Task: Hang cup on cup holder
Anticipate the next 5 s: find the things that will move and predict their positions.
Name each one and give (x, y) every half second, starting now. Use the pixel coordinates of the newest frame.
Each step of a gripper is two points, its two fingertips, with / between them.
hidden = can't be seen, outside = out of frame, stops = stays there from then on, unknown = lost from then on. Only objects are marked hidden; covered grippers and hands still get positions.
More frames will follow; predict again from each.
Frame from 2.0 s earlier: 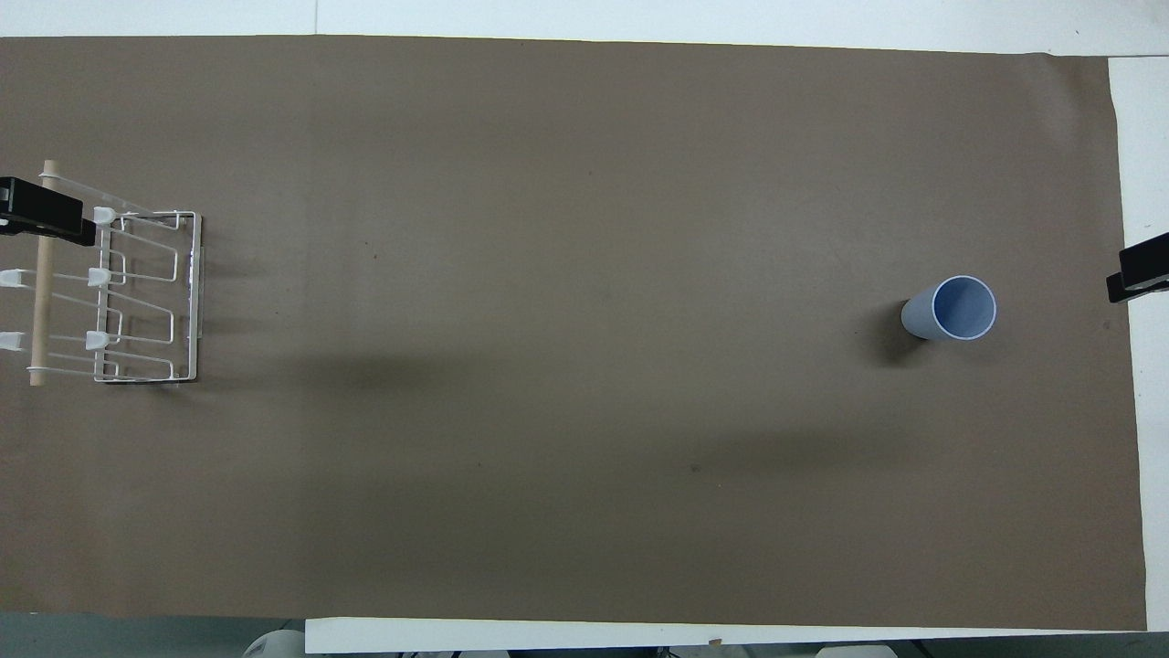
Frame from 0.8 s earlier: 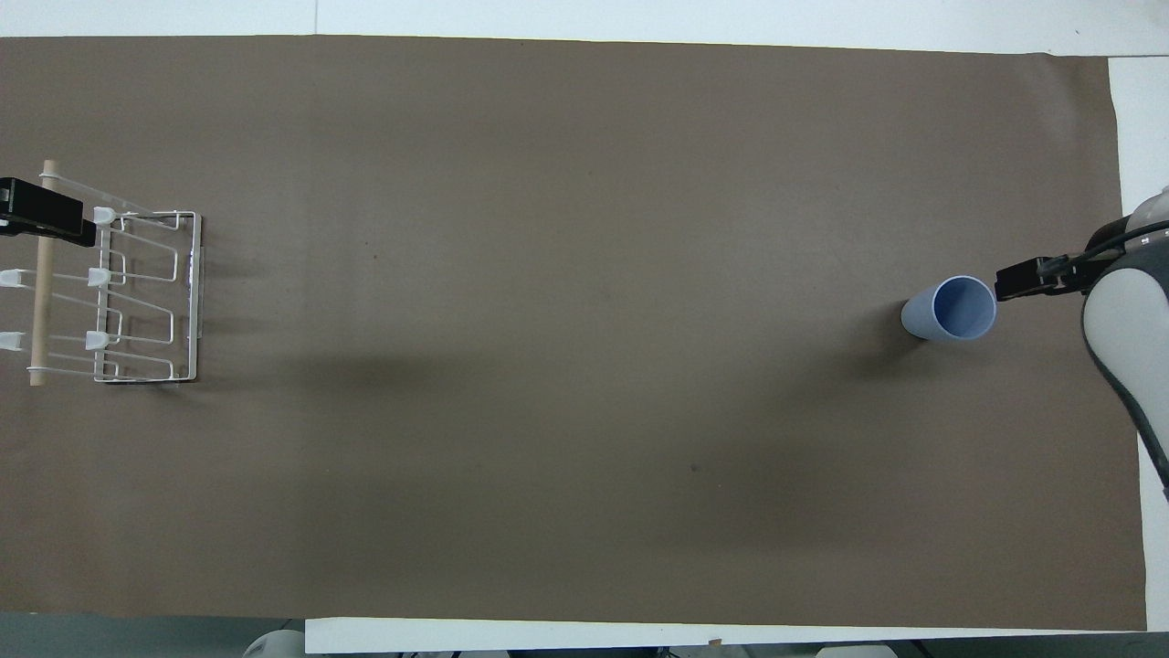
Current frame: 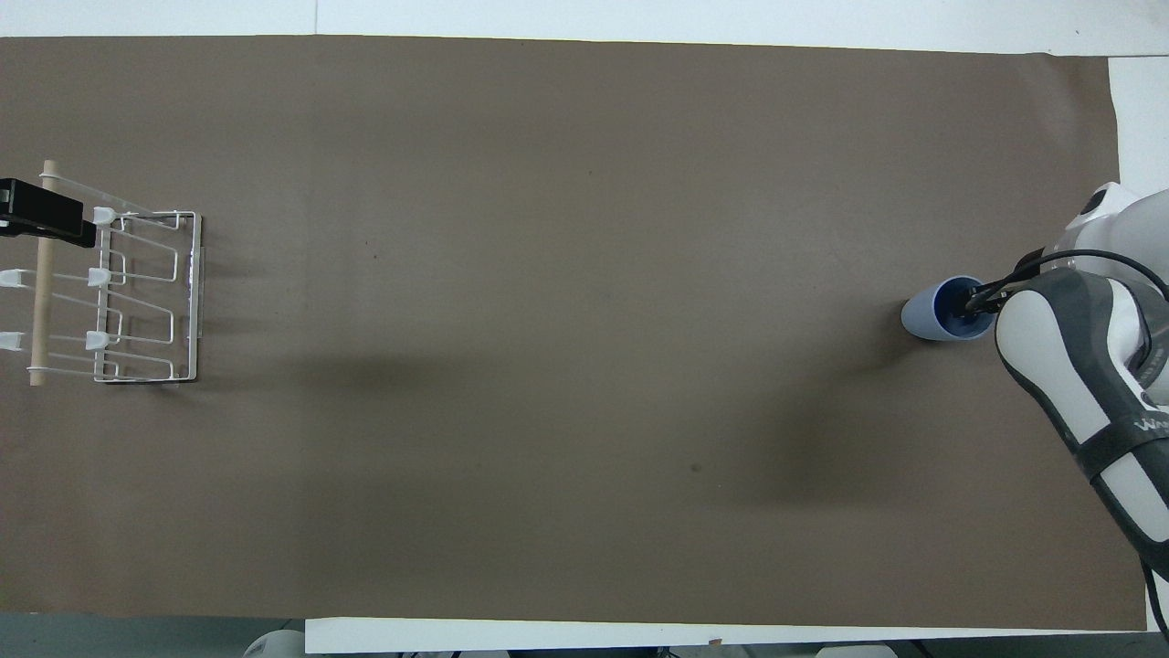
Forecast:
blue plastic cup: (950, 309) (945, 306) (848, 279) (705, 277) (564, 276) (494, 278) (474, 286) (477, 283) (477, 281) (476, 286) (355, 294)
robot's left gripper: (82, 234)/outside (84, 240)/outside (82, 241)/outside (202, 251)/(126, 301) (328, 229)/(296, 318) (405, 235)/(392, 333) (441, 241)/(431, 340) (464, 243)/(464, 333) (467, 249)/(468, 327) (463, 253)/(464, 330) (343, 262)/(339, 332)
robot's right gripper: (1001, 300)/(953, 308) (972, 302)/(969, 303) (870, 276)/(867, 277) (720, 298)/(718, 298) (600, 295)/(598, 293) (531, 302)/(529, 299) (512, 313)/(510, 310) (513, 312)/(511, 310) (515, 310)/(513, 307) (607, 300)/(570, 263) (863, 264)/(794, 235)

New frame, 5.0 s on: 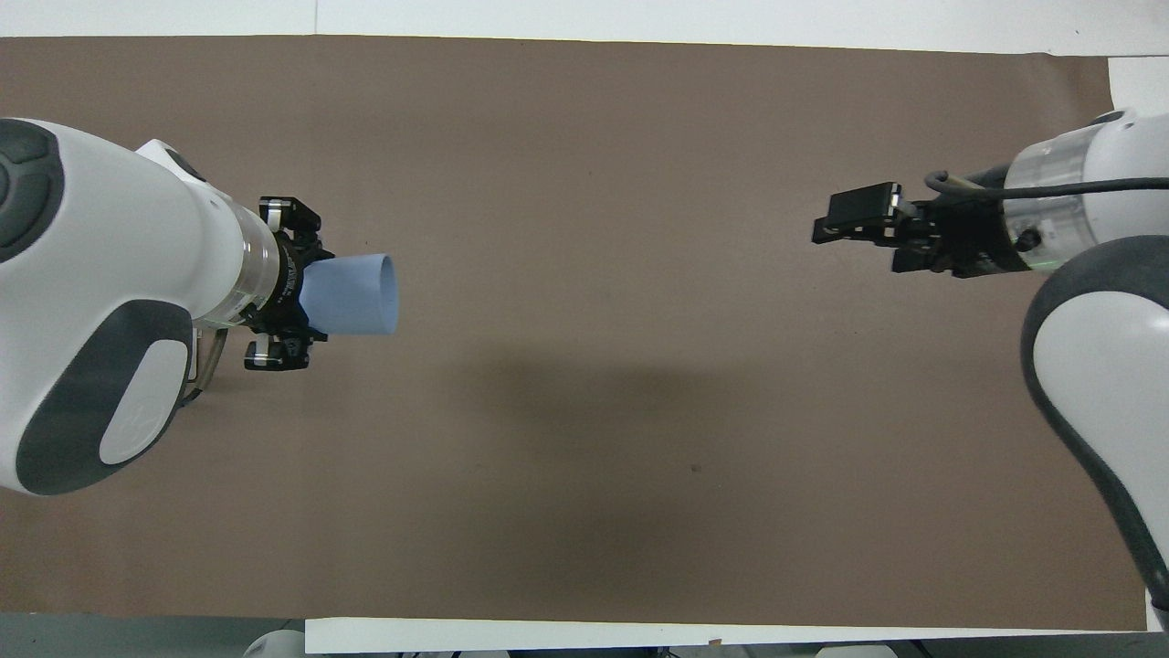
blue plastic cup: (342, 294) hidden hidden hidden hidden hidden hidden hidden (137, 225) stops
robot's left gripper: (325, 261)/(321, 331) (104, 196)/(98, 268) outside (40, 160)/(22, 222) (63, 167)/(44, 227) (78, 176)/(59, 236) (75, 168)/(52, 242) (52, 139)/(24, 216) (118, 161)/(69, 229) (203, 193)/(140, 251) (159, 207)/(73, 245)
robot's right gripper: (887, 261)/(816, 234) (1138, 276)/(1031, 269) outside/(1061, 291) outside/(1075, 309) outside/(1073, 311) outside/(1075, 311) outside/(1076, 311) outside/(1076, 310) stops

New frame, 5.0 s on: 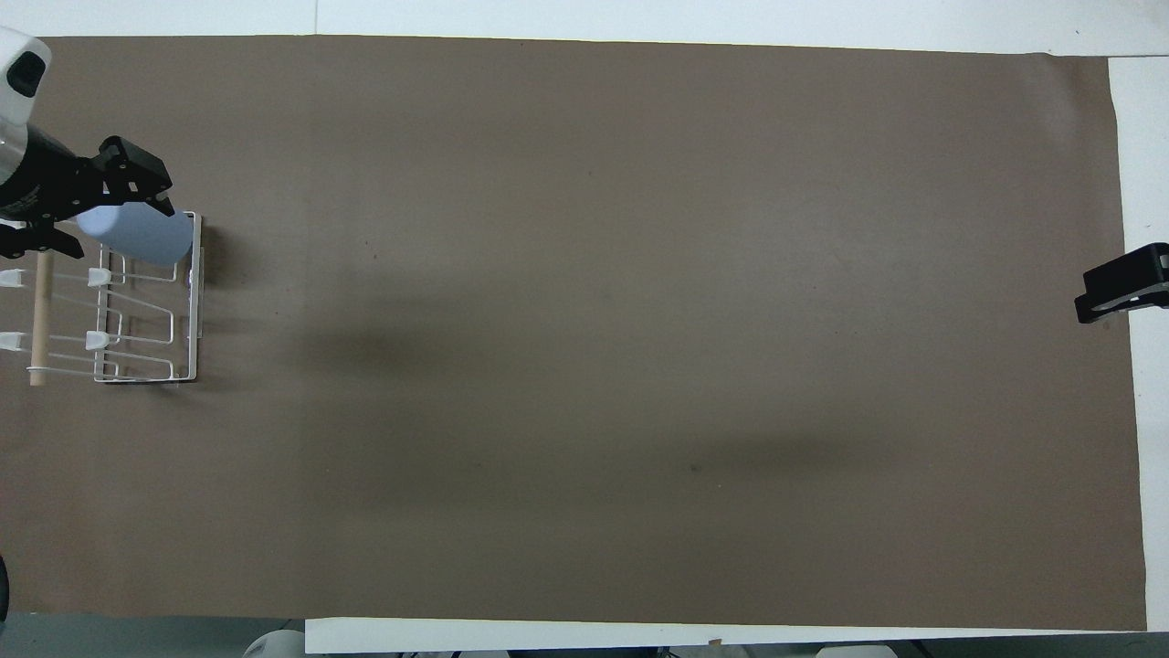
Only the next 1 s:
robot's left gripper: (161, 206)/(77, 245) (102, 235)/(4, 238) (51, 230)/outside

